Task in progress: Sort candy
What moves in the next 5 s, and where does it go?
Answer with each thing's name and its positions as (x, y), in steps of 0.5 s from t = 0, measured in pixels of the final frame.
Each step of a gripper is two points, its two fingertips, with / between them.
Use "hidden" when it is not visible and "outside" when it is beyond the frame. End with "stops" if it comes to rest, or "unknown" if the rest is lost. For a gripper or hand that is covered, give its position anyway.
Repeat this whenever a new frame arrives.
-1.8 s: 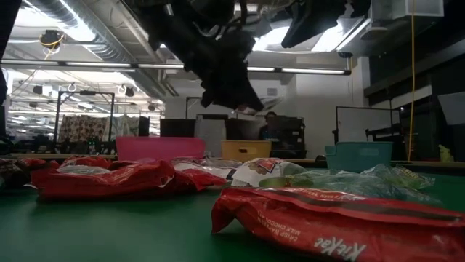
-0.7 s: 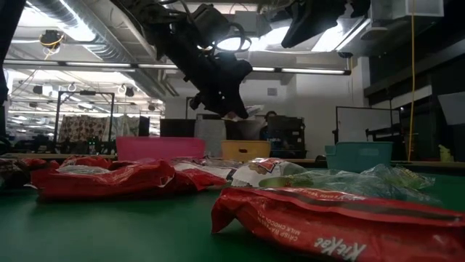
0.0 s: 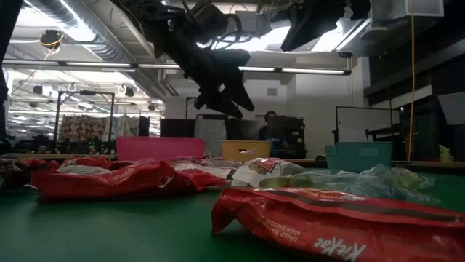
small clear candy bag: hidden hidden hidden hidden hidden hidden hidden hidden hidden (294, 150) (317, 139)
robot's left gripper: (243, 116)/(253, 108) (223, 95)/(229, 86) (210, 71)/(215, 61) stops
robot's right gripper: (287, 50)/(283, 50) (290, 71)/(279, 72) (291, 113)/(277, 114) (294, 163)/(278, 159) (285, 168)/(269, 163) (288, 169)/(273, 165) (291, 177)/(275, 174) (294, 179)/(278, 176) (289, 179)/(284, 178) (292, 161)/(289, 161) (317, 131)/(314, 131)

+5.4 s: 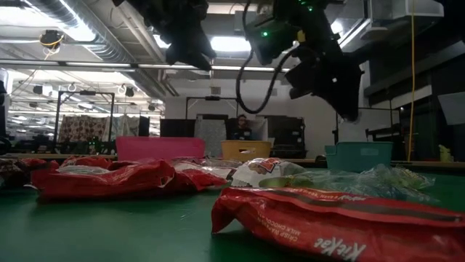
small clear candy bag: (349, 124) (352, 126) (354, 133) hidden hidden hidden hidden hidden hidden hidden hidden
red candy packet: (134, 166) (134, 166) (134, 166) (134, 166) (134, 166) (134, 166) (134, 166) (134, 166) (134, 166) (157, 148) (196, 118)
robot's left gripper: (211, 68)/(215, 56) (212, 59)/(213, 44) (209, 48)/(208, 31) (208, 45)/(205, 27) (182, 87)/(178, 72) (161, 134)/(150, 124) (164, 169)/(155, 167) (162, 170)/(157, 170) (161, 168)/(161, 168) (184, 145)/(184, 144) (224, 108)/(224, 107)
robot's right gripper: (354, 120)/(350, 122) (357, 121)/(354, 122) (355, 123)/(349, 124) (365, 116)/(350, 122) (353, 61)/(339, 76) (345, 89)/(333, 102) (311, 88)/(302, 101) (298, 60)/(284, 75) (297, 64)/(283, 77) stops

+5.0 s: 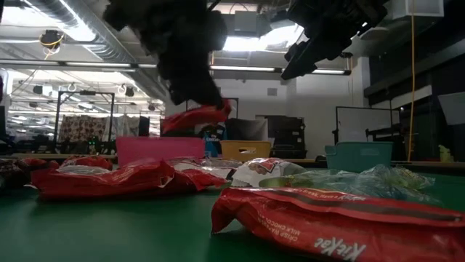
red candy packet: (196, 118) (211, 100) (190, 116) hidden hidden hidden hidden hidden hidden hidden hidden
small red candy packet: hidden hidden hidden hidden hidden hidden hidden hidden hidden (236, 138) (192, 76)
robot's left gripper: (224, 108)/(224, 107) (230, 96)/(230, 95) (205, 114)/(205, 114) (191, 119)/(191, 119) (191, 119)/(194, 119) (198, 117)/(201, 116) (201, 116)/(204, 114) (202, 115)/(204, 114) (202, 115)/(204, 113) (182, 84)/(183, 81) (155, 34)/(154, 28)
robot's right gripper: (297, 65)/(283, 77) (297, 65)/(284, 78) (297, 65)/(284, 78) (297, 65)/(284, 78) (295, 64)/(282, 77) (272, 111)/(260, 113) (274, 166)/(264, 160) (263, 172)/(256, 167) (260, 169)/(259, 169) (237, 144)/(237, 144) (194, 80)/(194, 80)

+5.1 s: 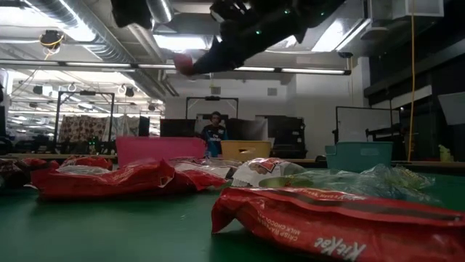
small red candy packet: (183, 63) (185, 60) (183, 98) (182, 108) hidden hidden hidden hidden hidden hidden hidden
robot's left gripper: (150, 25)/(149, 17) (134, 1)/outside outside outside outside outside outside (79, 29)/(72, 5) (23, 98)/(14, 81) outside outside
robot's right gripper: (190, 72)/(190, 72) (191, 67)/(191, 67) (191, 106)/(192, 106) (191, 112)/(191, 112) (191, 114)/(195, 113) (189, 108)/(195, 107) (203, 79)/(206, 79) (259, 36)/(255, 41) (310, 41)/(298, 46) (316, 41)/(303, 47) (317, 42)/(304, 48)

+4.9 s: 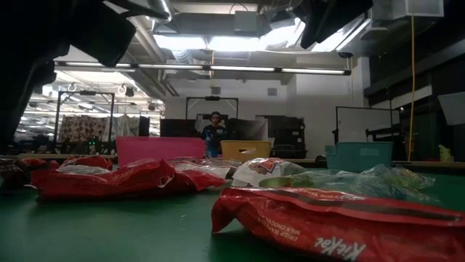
dark brown candy packet: (9, 174) (10, 175) (16, 173) (68, 154) (210, 112) (252, 108) (248, 116) hidden hidden hidden hidden
robot's left gripper: outside outside outside (77, 147)/(77, 144) (220, 110)/(224, 107) (262, 102)/(266, 101) (247, 110)/(252, 109) (243, 111)/(253, 109) stops
robot's right gripper: (316, 41)/(303, 47) (318, 43)/(305, 48) (318, 43)/(305, 49) (318, 43)/(305, 49) (334, 51)/(320, 56) (357, 41)/(343, 47) (358, 38)/(344, 45) (361, 35)/(347, 44) (388, 62)/(369, 75) (402, 103)/(383, 118) (386, 117)/(366, 130)

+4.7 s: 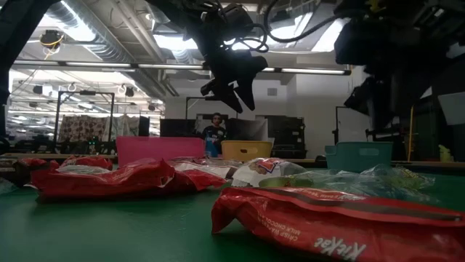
clear bag with green candy: (398, 178) (398, 178) (398, 178) (397, 179) (396, 179) (391, 173) (381, 154) (367, 109) (360, 104) hidden hidden
robot's left gripper: (243, 111)/(254, 108) (243, 111)/(254, 108) (243, 111)/(254, 108) (243, 111)/(254, 108) (243, 111)/(254, 108) (243, 111)/(253, 109) (245, 101)/(254, 97) (246, 85)/(251, 76) (248, 76)/(252, 65) (242, 72)/(244, 60) (235, 78)/(236, 70)
robot's right gripper: (397, 114)/(379, 129) (396, 137)/(373, 146) (403, 184)/(379, 185) (405, 187)/(381, 188) (405, 188)/(381, 188) (398, 187)/(387, 187) (390, 155)/(381, 156) (366, 106)/(360, 105) (355, 101)/(352, 99) (356, 106)/(353, 104) (357, 106)/(351, 104)

